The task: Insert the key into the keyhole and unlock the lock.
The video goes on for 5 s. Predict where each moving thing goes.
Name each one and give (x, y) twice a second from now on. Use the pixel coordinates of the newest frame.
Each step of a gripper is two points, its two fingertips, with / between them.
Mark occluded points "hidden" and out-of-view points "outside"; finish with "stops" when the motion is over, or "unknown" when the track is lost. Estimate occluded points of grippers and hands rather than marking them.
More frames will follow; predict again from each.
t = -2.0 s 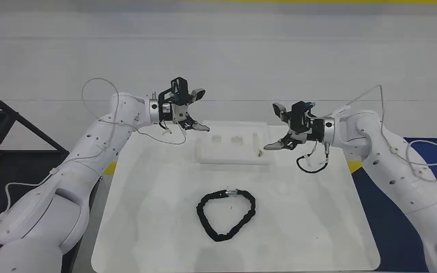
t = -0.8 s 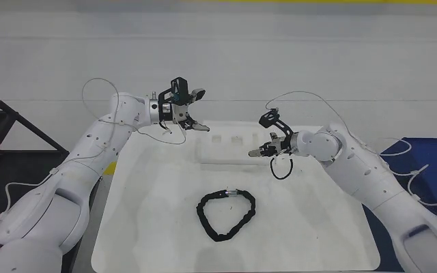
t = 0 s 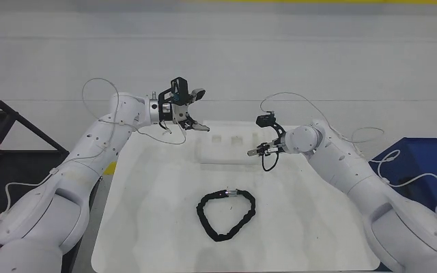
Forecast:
small metal key: hidden hidden hidden hidden hidden (260, 154) (260, 154) (259, 151) (259, 143) (258, 137) (259, 133)
robot's right gripper: (247, 155)/(273, 148) (247, 154)/(273, 147) (244, 158)/(269, 147) (243, 161)/(268, 150) (252, 157)/(265, 150) (254, 155)/(264, 151) (257, 154)/(261, 152) (260, 154)/(260, 154) (261, 146)/(261, 145) (253, 136)/(254, 136) (246, 129)/(246, 129)

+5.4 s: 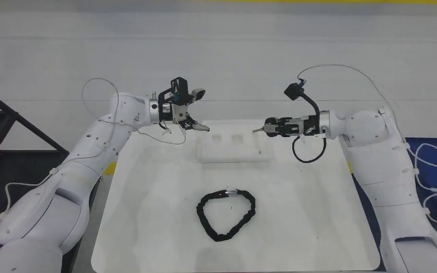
small metal key: (260, 130) (270, 126) (279, 123) (283, 121) (283, 121) (283, 121) (283, 121) (283, 121) (283, 121) (281, 124) (279, 127)
robot's left gripper: (204, 91)/(209, 131) (204, 91)/(209, 131) (209, 105)/(213, 144) (229, 156)/(226, 197) (224, 170)/(220, 209) (225, 170)/(221, 208) (226, 174)/(226, 213) (228, 175)/(229, 212) (230, 179)/(231, 207) (232, 192)/(233, 194) (236, 185)/(236, 186)
robot's right gripper: (262, 129)/(262, 129) (285, 122)/(285, 122) stops

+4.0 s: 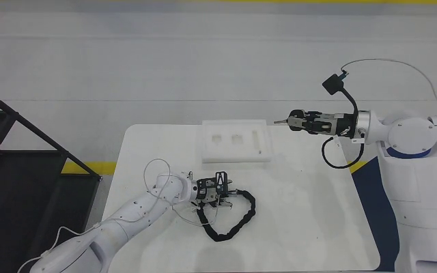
small metal key: (283, 121) (281, 124) (279, 127) (276, 138) (269, 152) (266, 158) (261, 169) (257, 170) (256, 165) (254, 160) (252, 156)
black chain lock: (226, 214) (227, 210) (228, 207) (232, 195) (238, 170) (239, 169) (242, 171) (243, 173) (241, 172) stops
robot's left gripper: (230, 179)/(231, 207) (232, 192)/(233, 194) (236, 185)/(236, 186) (240, 173)/(240, 174) (244, 163)/(244, 165) (243, 159)/(243, 161) (246, 160)/(246, 162) (249, 163)/(249, 165) (242, 158)/(242, 160) stops
robot's right gripper: (286, 121)/(286, 121) (286, 121)/(286, 121) (286, 121)/(286, 121) (281, 139)/(281, 138) (272, 150)/(272, 150) (269, 159)/(269, 159) (265, 164)/(265, 164) (260, 166)/(261, 166) (258, 160)/(259, 159) (258, 152)/(258, 152) (255, 154)/(255, 154)

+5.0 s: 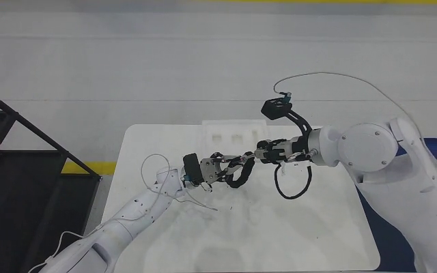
small metal key: (252, 156) (251, 156) (250, 156) (249, 156) (247, 157) (246, 158) (245, 159) (245, 159) (247, 156) (247, 157) (250, 143)
robot's left gripper: (242, 159)/(242, 160) (242, 159)/(242, 160) (242, 159)/(242, 160) (242, 159)/(242, 160) (242, 159)/(242, 160) (242, 159)/(242, 160) (242, 159)/(242, 160) (242, 159)/(242, 160) (242, 159)/(242, 160) (243, 158)/(244, 160) (239, 150)/(240, 151)
robot's right gripper: (255, 154)/(255, 154) (253, 156)/(254, 155) (253, 155)/(253, 155) (250, 156)/(251, 156) (248, 158)/(248, 158) (246, 158)/(246, 158) (245, 163)/(245, 163) (244, 162)/(245, 162) (238, 160)/(250, 154) (243, 170)/(264, 141) (262, 181)/(268, 138)

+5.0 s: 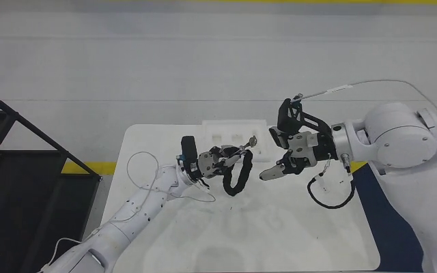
small metal key: (250, 143) (249, 146) (248, 148) (247, 149) (251, 147) (255, 155) (254, 157) (254, 160) (253, 161) (255, 163) (257, 163)
black chain lock: (237, 171) (237, 171) (238, 172) (238, 172) (238, 172) (240, 179) (240, 181) stops
robot's left gripper: (239, 150)/(240, 151) (242, 151)/(242, 152) (243, 152)/(243, 153) (244, 153)/(244, 154) (242, 154)/(242, 156) (245, 161)/(245, 162) (247, 164)/(247, 166) stops
robot's right gripper: (262, 181)/(268, 138) (255, 186)/(261, 137) (253, 190)/(255, 138) (252, 192)/(252, 141) (271, 178)/(264, 127) (265, 166)/(260, 143) (258, 166)/(253, 147) (254, 163)/(251, 152) (249, 162)/(249, 161) (245, 163)/(245, 163) (252, 168)/(250, 141)

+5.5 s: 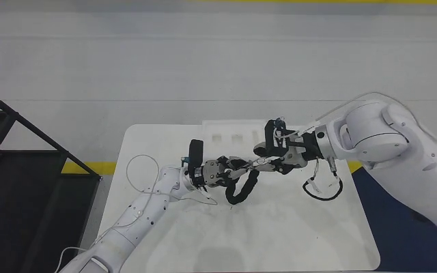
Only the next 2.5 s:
small metal key: (257, 162) (256, 162) (254, 165) (245, 184) (243, 198) (243, 201)
black chain lock: (242, 182) (241, 183) (241, 188) (232, 195) stops
robot's left gripper: (247, 164)/(247, 165) (246, 164)/(246, 165) (247, 165)/(247, 167) (238, 182)/(238, 183) (234, 172)/(234, 198) (223, 119)/(226, 157)
robot's right gripper: (256, 171)/(255, 154) (253, 162)/(253, 161) (252, 167)/(252, 166) (263, 182)/(268, 148) (264, 186)/(267, 147) (267, 164)/(273, 125)

